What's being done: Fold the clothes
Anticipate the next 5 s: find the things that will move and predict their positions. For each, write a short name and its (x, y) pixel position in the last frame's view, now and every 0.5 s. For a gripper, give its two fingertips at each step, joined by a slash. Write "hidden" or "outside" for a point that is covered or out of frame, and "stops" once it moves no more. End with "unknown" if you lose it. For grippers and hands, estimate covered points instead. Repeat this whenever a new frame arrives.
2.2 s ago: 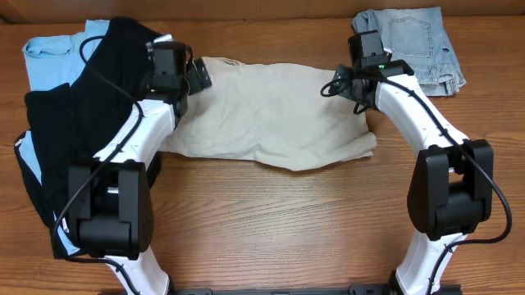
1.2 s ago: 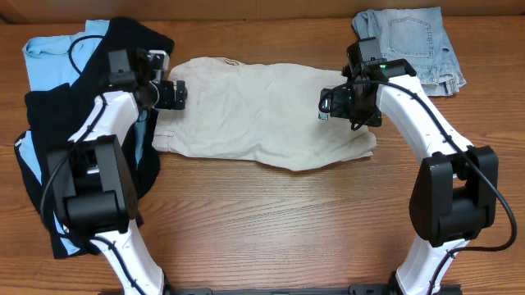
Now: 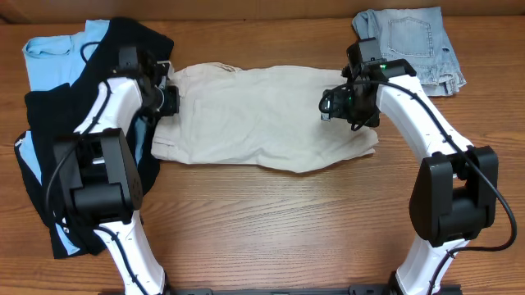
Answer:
beige shorts: (262, 116) (244, 118) (225, 120) (259, 124) (274, 127) (272, 125) (272, 125) (272, 125) (269, 121) (265, 117) (317, 75)
robot's left gripper: (175, 106)/(176, 106) (156, 93)/(157, 93) (176, 76)/(177, 76) (232, 78)/(233, 78) (276, 91)/(279, 91) (271, 94)/(307, 103) (198, 71)/(237, 70) (189, 79)/(228, 79) (186, 81)/(226, 83) stops
robot's right gripper: (324, 117)/(356, 121) (320, 120)/(351, 125) (318, 120)/(348, 125) (318, 121)/(348, 126) (317, 120)/(347, 125) (317, 117)/(347, 123) (312, 125)/(343, 131) (301, 131)/(329, 134) (302, 134)/(303, 134) (300, 107)/(301, 107) (328, 43)/(329, 43)

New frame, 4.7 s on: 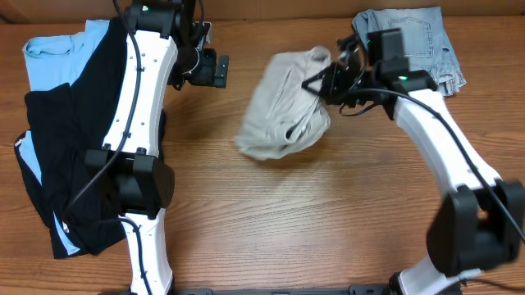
beige shorts: (286, 106) (338, 55) (394, 20) (392, 15) (394, 14) (406, 34) (410, 46) stops
robot's right gripper: (307, 83)/(308, 84) (360, 15)/(361, 16) outside outside outside (426, 41)/(428, 52) (421, 73)/(440, 99) (436, 4)/(475, 16) (397, 45)/(433, 51) (400, 50)/(435, 56) outside

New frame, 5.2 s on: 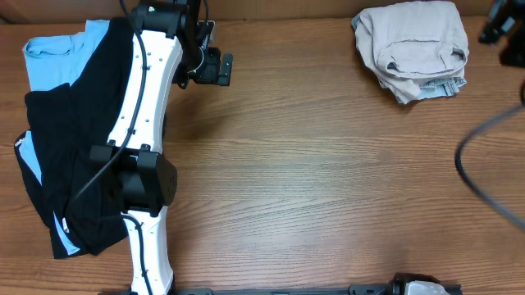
robot's left gripper: (190, 80)/(229, 81) (190, 80)/(229, 81) (190, 80)/(229, 81) (190, 80)/(229, 81) (190, 80)/(229, 81) (190, 80)/(229, 81) (190, 80)/(229, 81) (190, 80)/(229, 81) (201, 78)/(240, 81) (154, 7)/(213, 20) (124, 100)/(178, 107)
robot's right gripper: outside outside (483, 29)/outside (402, 102)/(458, 100) (380, 151)/(429, 145) (367, 166)/(412, 160) (364, 170)/(407, 164) stops

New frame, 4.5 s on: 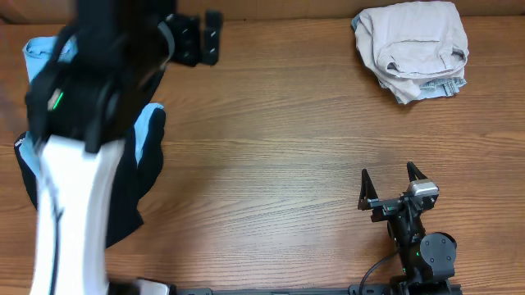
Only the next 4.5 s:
robot's left gripper: (154, 7)/(213, 20) (124, 100)/(178, 107) (137, 147)/(186, 152) (131, 162)/(179, 164) (133, 168)/(180, 169) (138, 173)/(183, 174) stops

